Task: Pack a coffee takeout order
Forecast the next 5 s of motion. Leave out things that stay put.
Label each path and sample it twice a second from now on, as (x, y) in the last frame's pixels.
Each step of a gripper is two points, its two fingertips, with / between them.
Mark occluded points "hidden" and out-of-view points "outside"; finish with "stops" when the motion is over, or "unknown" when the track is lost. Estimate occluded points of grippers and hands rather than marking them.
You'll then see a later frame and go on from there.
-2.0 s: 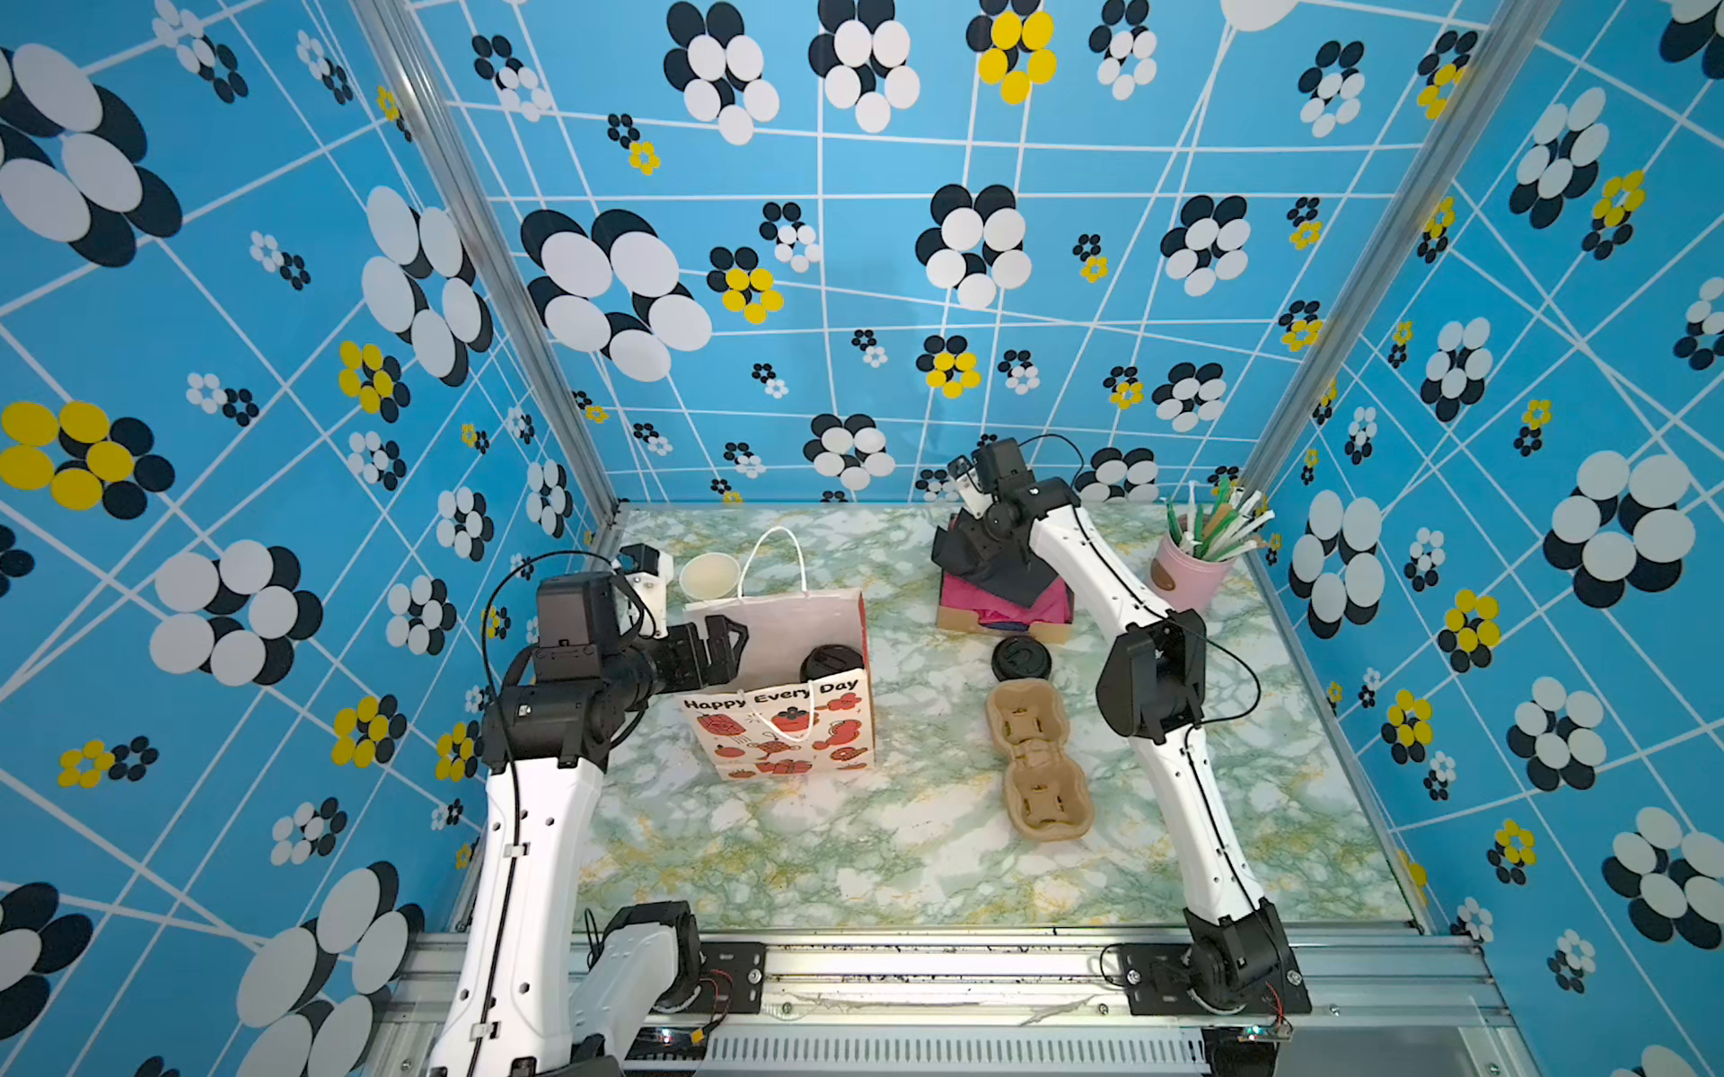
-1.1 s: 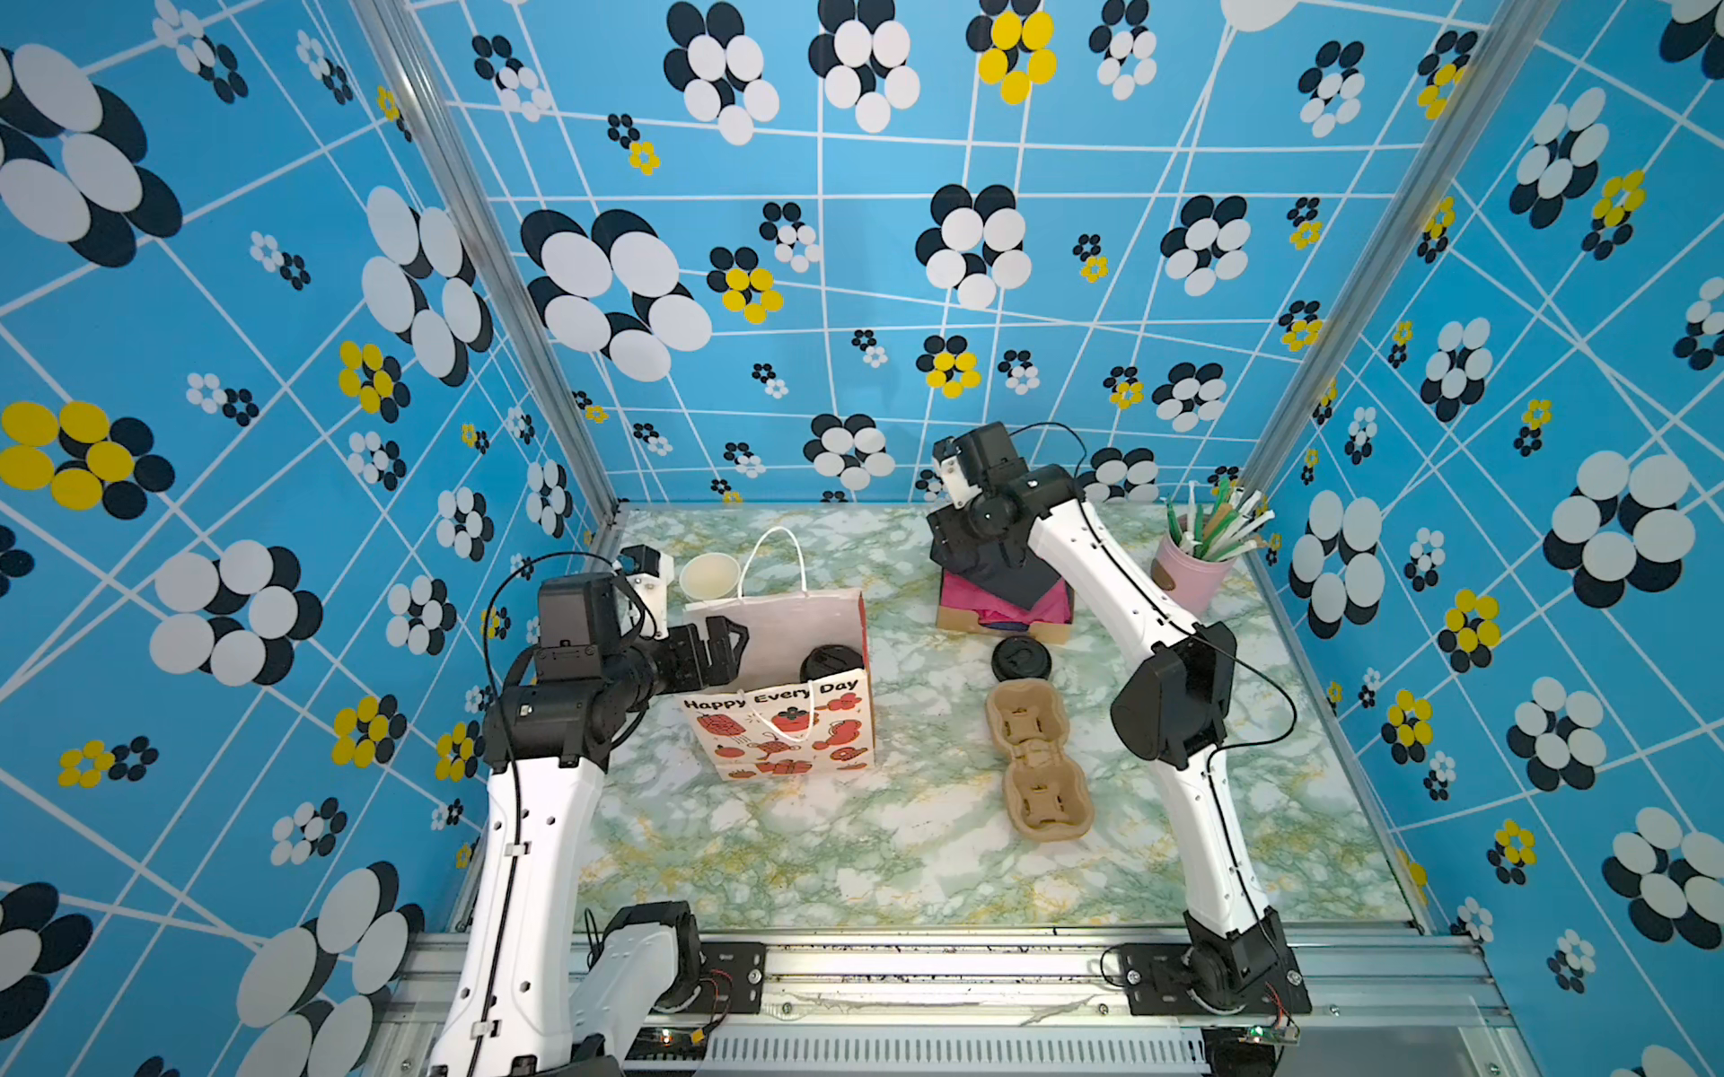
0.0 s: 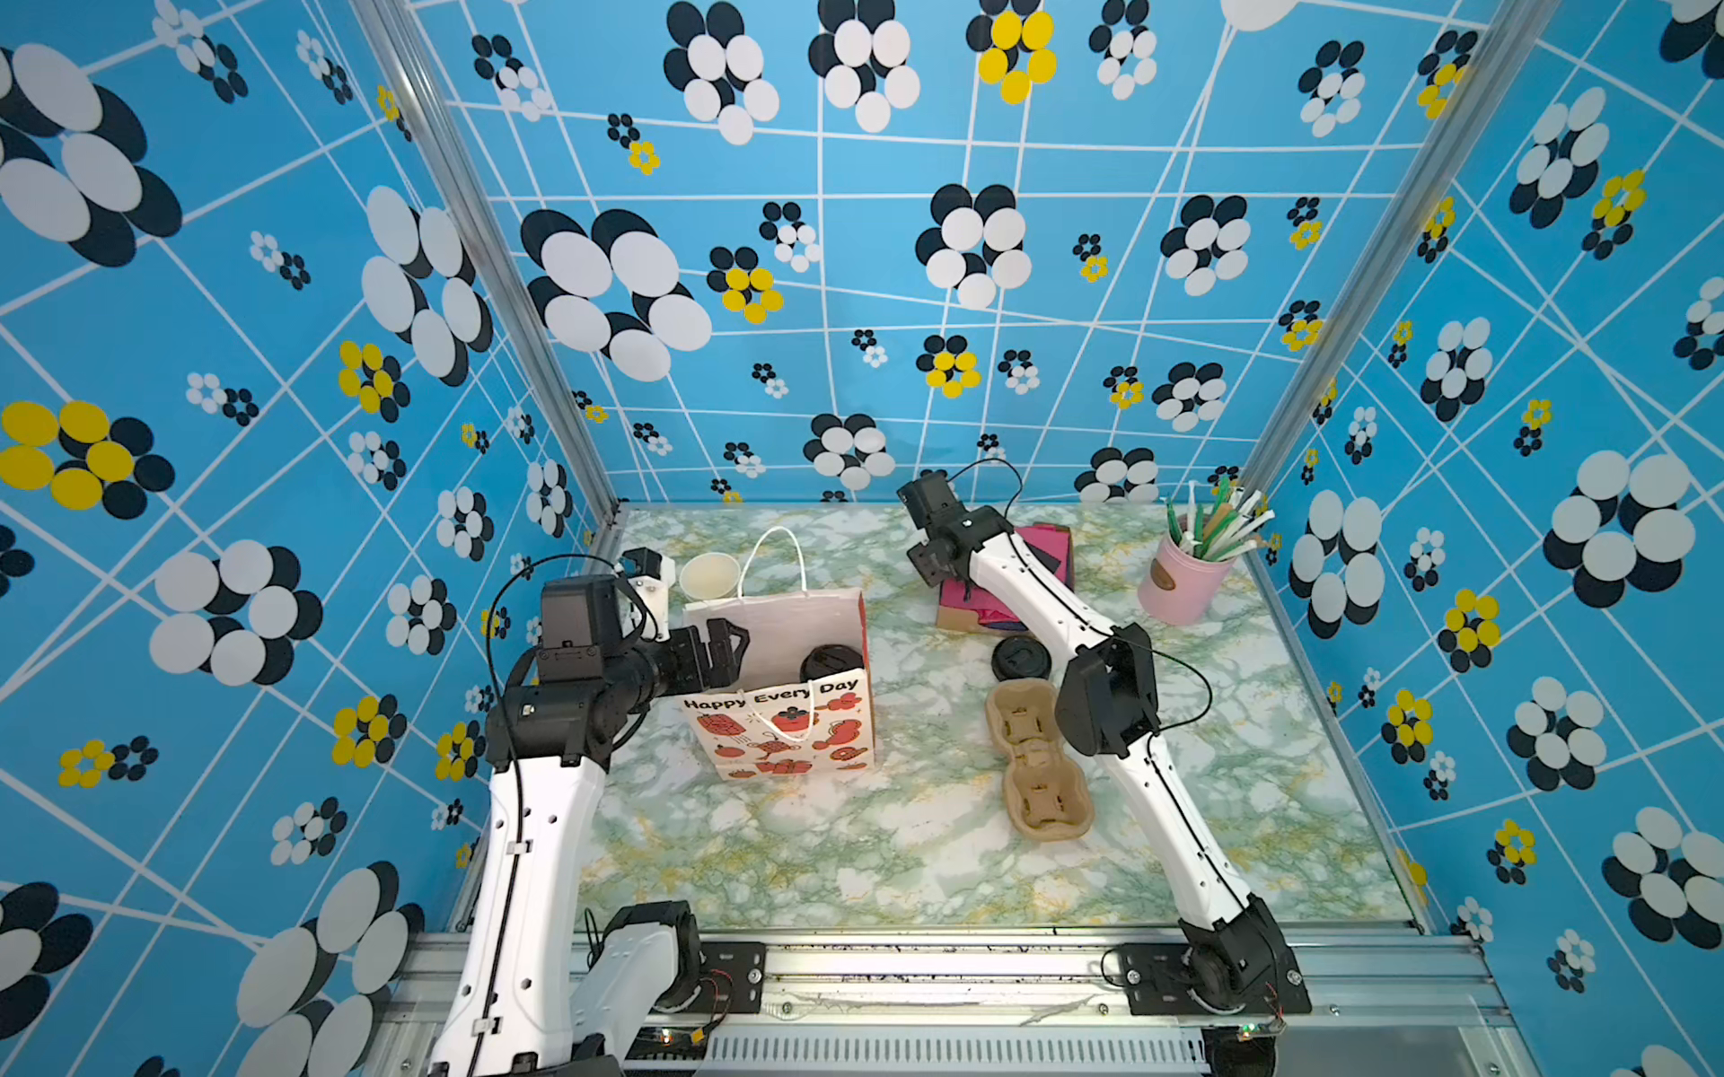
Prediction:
dark grey napkin: (967, 563) (967, 563) (986, 525) (1002, 536) (991, 624) (976, 663) (967, 667) (964, 666) (962, 646) (952, 643) (946, 638)
robot's left gripper: (678, 643)/(747, 634) (679, 645)/(748, 636) (676, 638)/(746, 631) (698, 561)/(770, 594) (854, 563)/(889, 649) (937, 563)/(946, 658) (955, 579)/(958, 661) (957, 611)/(958, 621) (951, 604)/(951, 605) (938, 592)/(938, 593) (928, 587)/(928, 588)
robot's right gripper: (932, 561)/(964, 539) (951, 543)/(952, 542) (970, 469)/(971, 468) (976, 490)/(977, 489) (971, 606)/(971, 604) (971, 617)/(971, 615) (963, 625)/(963, 623) (961, 626)/(961, 624) (967, 658)/(980, 595) (986, 671)/(1002, 619) (992, 644)/(995, 636)

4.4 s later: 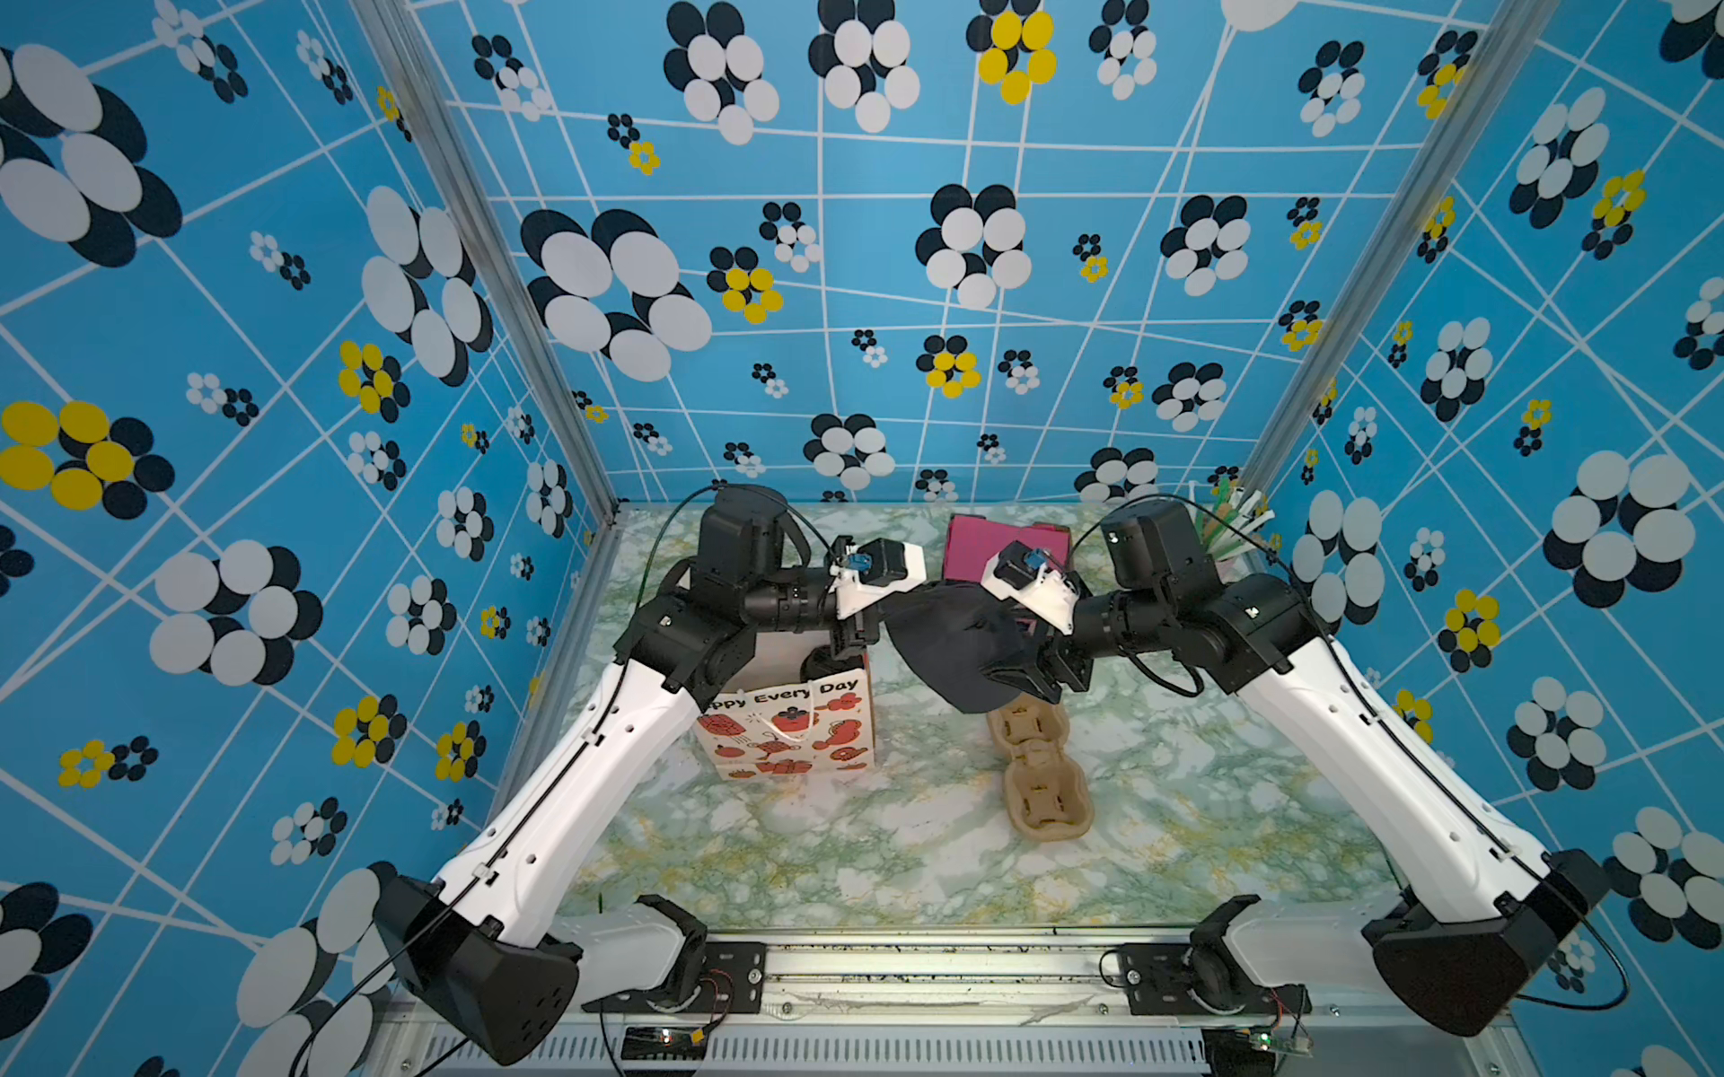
dark grey napkin: (954, 644) (947, 639) (941, 635) (935, 630) (943, 662) (948, 678) (948, 661) (946, 650) stops
robot's left gripper: (938, 592)/(939, 593) (930, 590)/(930, 591) (914, 574)/(914, 575) (905, 544)/(919, 613) (929, 565)/(939, 650) (939, 586)/(947, 665) (928, 600)/(936, 679) (917, 599)/(920, 673) (903, 588)/(902, 664) (920, 616)/(914, 667) (920, 623)/(920, 623)
robot's right gripper: (984, 672)/(1000, 613) (991, 647)/(996, 632) (991, 641)/(992, 639) (989, 642)/(989, 641) (990, 650)/(991, 649) (995, 648)/(995, 646) stops

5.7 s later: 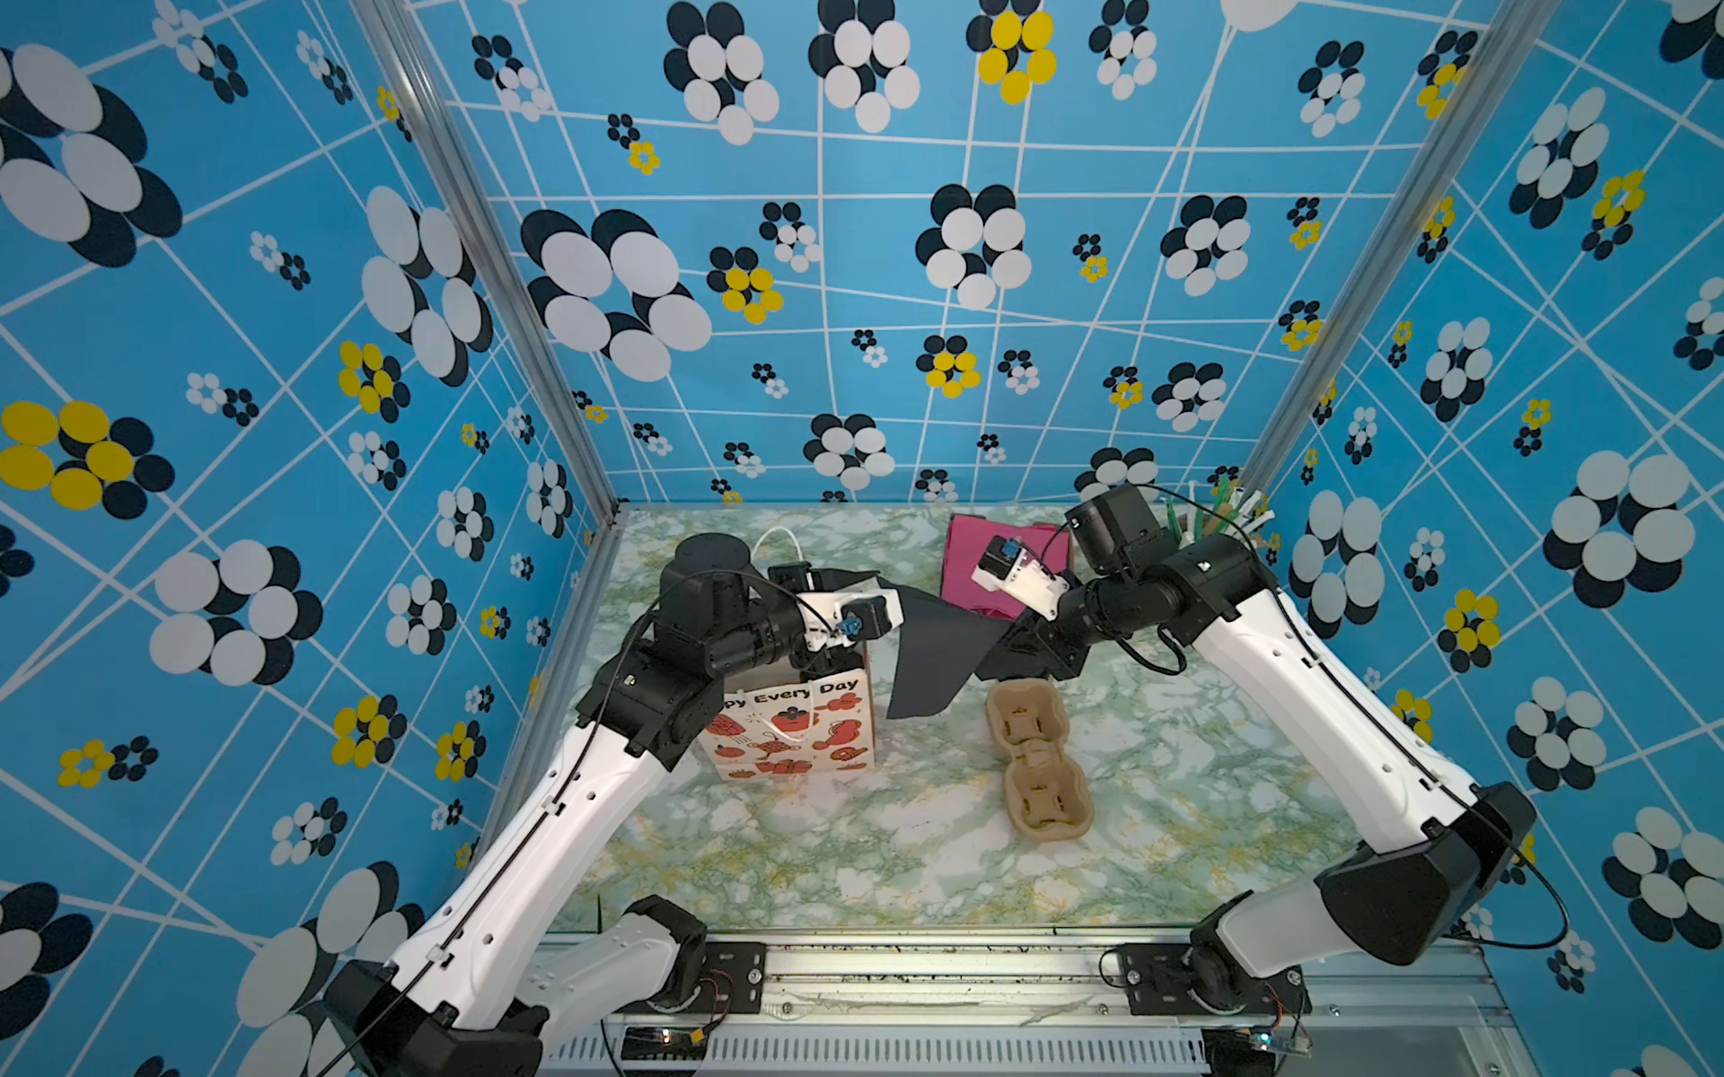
dark grey napkin: (937, 646) (964, 644) (962, 646) (968, 641) (975, 635) (973, 638) (973, 629) (921, 603) (832, 574) (753, 582) (741, 625)
robot's left gripper: (878, 572)/(886, 603) (901, 566)/(920, 659) (940, 584)/(952, 671) (953, 591)/(959, 646) (947, 613)/(948, 617) (933, 603)/(933, 603) (927, 602)/(927, 603) (884, 565)/(884, 566) (772, 546)/(772, 547) (706, 564)/(706, 565) (700, 598)/(700, 599)
robot's right gripper: (1004, 646)/(1005, 645) (1032, 636)/(1033, 635) (1036, 640)/(1037, 638) (1042, 642)/(1043, 641) (1042, 646)/(1043, 644) (1039, 658)/(1048, 643) (1039, 653)/(1044, 644) (1034, 671)/(1067, 616) stops

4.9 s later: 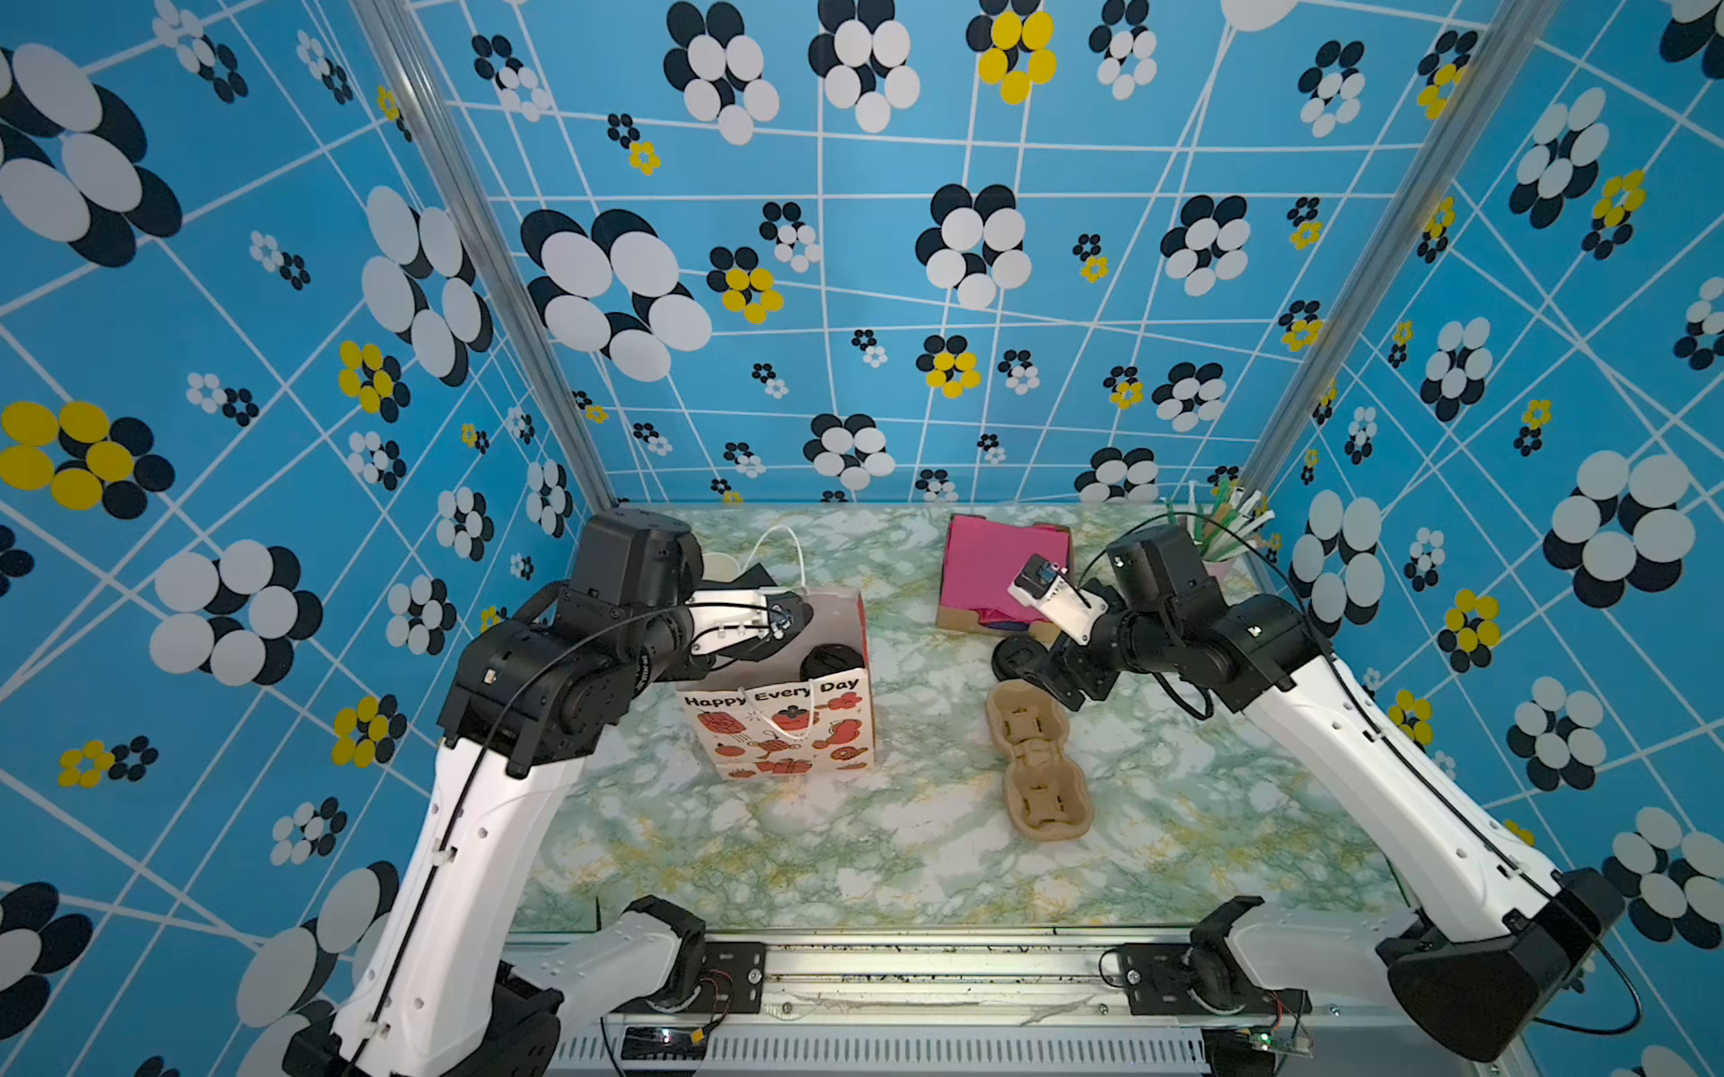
dark grey napkin: (738, 617) (754, 657) (762, 657) (762, 657) (761, 657) (760, 656) (762, 656) (759, 664) (755, 673) (746, 682) (746, 687)
robot's left gripper: (701, 595)/(702, 596) (718, 615)/(718, 616) (746, 624)/(746, 625) (756, 598)/(761, 649) (750, 592)/(758, 633) (738, 623)/(738, 623) (741, 617)/(741, 618) (759, 632)/(759, 633) (768, 636)/(770, 648) (748, 555)/(773, 625) (608, 497)/(704, 534)
robot's right gripper: (1022, 673)/(1057, 616) (1020, 678)/(1055, 622) (1018, 680)/(1053, 624) (1017, 685)/(1051, 628) (1018, 686)/(1052, 630) (1018, 689)/(1052, 632) (1018, 689)/(1052, 632) (1018, 689)/(1052, 633) (1018, 693)/(1052, 637) (1017, 694)/(1051, 638) (997, 646)/(1045, 599)

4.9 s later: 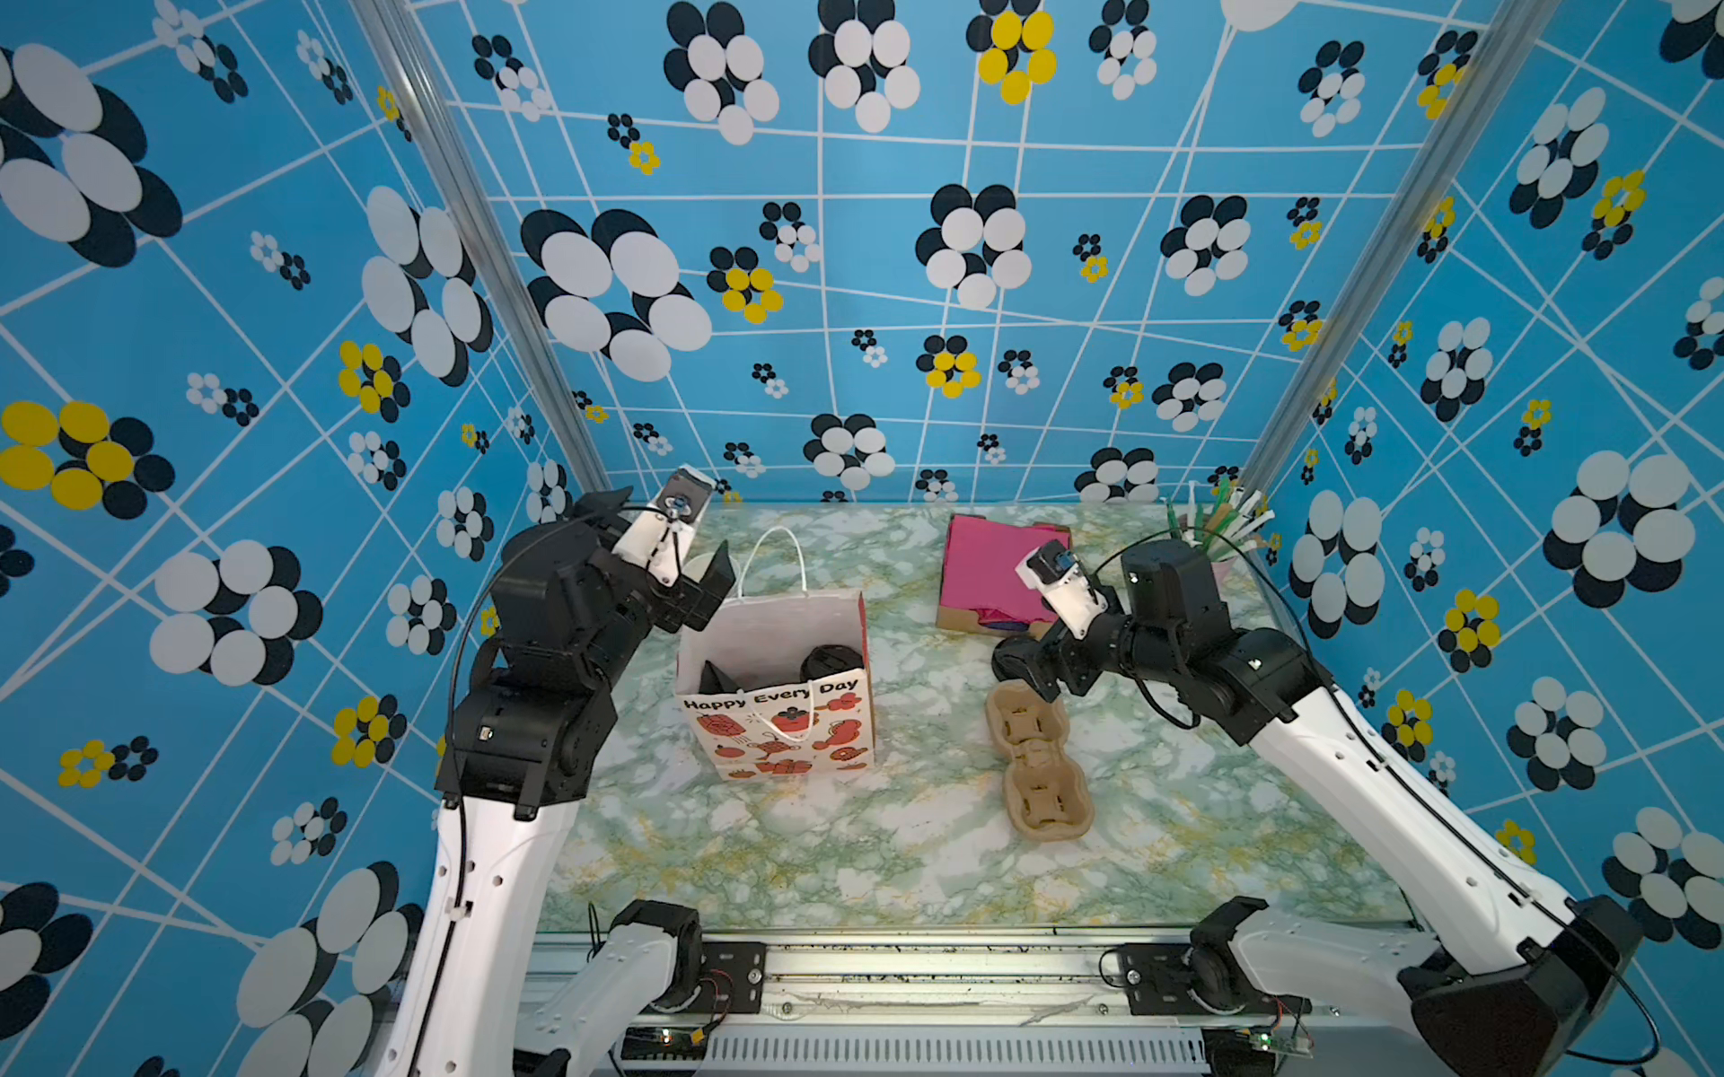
dark grey napkin: (746, 687) (746, 687) (746, 687) (746, 687) (746, 687) (746, 687) (761, 691) (781, 692) stops
printed paper gift bag: (779, 687) (779, 687) (779, 687) (779, 687) (779, 687) (779, 687) (796, 687) (816, 689) stops
robot's left gripper: (634, 493)/(724, 542) (540, 604)/(618, 575) (558, 668)/(617, 625) (600, 665)/(661, 633) (603, 645)/(668, 622) (609, 641)/(675, 621) (633, 627)/(701, 616) (660, 650)/(727, 643) (669, 651)/(734, 645) stops
robot's right gripper: (998, 654)/(1042, 604) (1033, 614)/(1100, 592) (1103, 615)/(1175, 614) (1120, 637)/(1190, 638) (1111, 650)/(1178, 649) (1121, 638)/(1187, 642) stops

